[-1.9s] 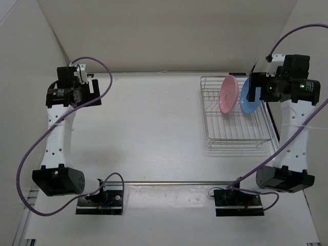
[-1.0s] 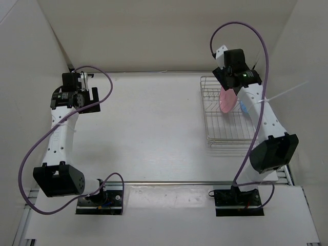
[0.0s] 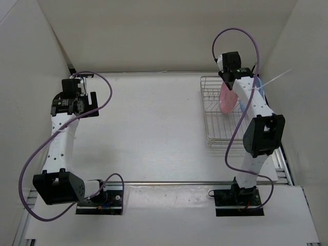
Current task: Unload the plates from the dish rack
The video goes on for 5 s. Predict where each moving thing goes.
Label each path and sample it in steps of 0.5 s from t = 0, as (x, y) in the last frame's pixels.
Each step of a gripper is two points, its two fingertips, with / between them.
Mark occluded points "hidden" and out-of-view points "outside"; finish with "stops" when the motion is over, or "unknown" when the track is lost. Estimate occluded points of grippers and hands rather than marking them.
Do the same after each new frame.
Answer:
pink plate: (229, 94) (230, 95) (232, 93) (236, 89) (226, 83) (213, 86) (202, 95) (199, 95) (199, 96) (196, 97) (186, 91)
robot's left gripper: (74, 115)/(94, 113) (73, 115)/(92, 113) (73, 115)/(92, 113) (75, 113)/(94, 110) (88, 100)/(106, 100) (153, 75)/(165, 82) (175, 83)/(184, 91) (178, 81)/(183, 84) (180, 82)/(180, 82) (179, 87)/(179, 87) (166, 79)/(166, 79)
robot's right gripper: (235, 85)/(241, 82) (238, 84)/(239, 83) (239, 83)/(239, 83) (246, 74)/(246, 74) (254, 60)/(254, 60) (228, 73)/(228, 73) (218, 77)/(218, 77) (216, 78)/(216, 78) (215, 77)/(215, 77) (213, 78)/(213, 78) (208, 80)/(213, 76)

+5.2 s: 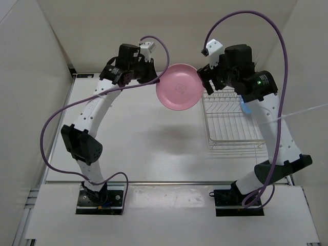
pink plate: (180, 87) (154, 103) (147, 111) (148, 116) stops
blue plate: (252, 94) (252, 94) (252, 94) (252, 94) (252, 94) (252, 94) (252, 94) (252, 94) (253, 92) (255, 88) (251, 82)
robot's left gripper: (159, 80)/(159, 80) (129, 105)/(129, 105) (128, 108)/(128, 108) (131, 116)/(131, 116) (121, 114)/(134, 112) (92, 92)/(109, 92) (88, 98)/(105, 99) (86, 99)/(104, 99) (84, 99)/(101, 99) stops
robot's right gripper: (203, 84)/(219, 73) (215, 83)/(235, 70) (233, 83)/(255, 72) (239, 90)/(261, 80) (247, 87)/(267, 76) (253, 85)/(266, 77) (256, 90)/(267, 82) (261, 89)/(263, 87) (264, 84)/(264, 84) (264, 78)/(264, 78) (259, 69)/(259, 69)

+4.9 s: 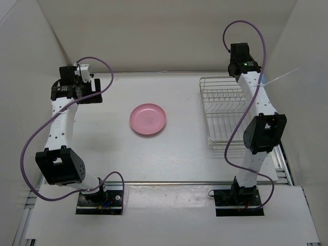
blue plate: (254, 84) (241, 80) (212, 86) (203, 96) (203, 101) (202, 98) (200, 95) (199, 93) (189, 97) (149, 97) (150, 110)
robot's left gripper: (84, 100)/(101, 99) (87, 102)/(104, 101) (135, 83)/(147, 89) (169, 82)/(179, 91) (167, 79)/(178, 88) (169, 79)/(180, 88) (174, 84)/(183, 92) (178, 85)/(183, 89) (178, 86)/(179, 86) (133, 97)/(133, 97) (135, 110)/(135, 110)
robot's right gripper: (261, 72)/(261, 72) (256, 56)/(256, 56) (231, 66)/(231, 66) (217, 76)/(217, 76) (218, 82)/(218, 82) (217, 79)/(217, 79) (215, 77)/(215, 77) (215, 74)/(215, 74) (209, 80)/(220, 69) (228, 82)/(248, 68) (231, 85)/(251, 71)

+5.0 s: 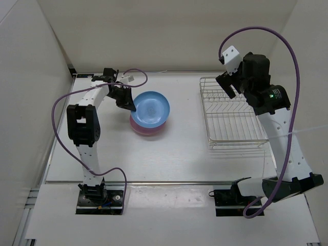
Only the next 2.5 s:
blue plate: (150, 110) (146, 108) (147, 112) (149, 116) stops
robot's left gripper: (135, 110)/(135, 110) (131, 109)/(131, 109) (132, 113)/(132, 113) (134, 116)/(135, 116) (132, 116)/(133, 115) (128, 116)/(140, 115)

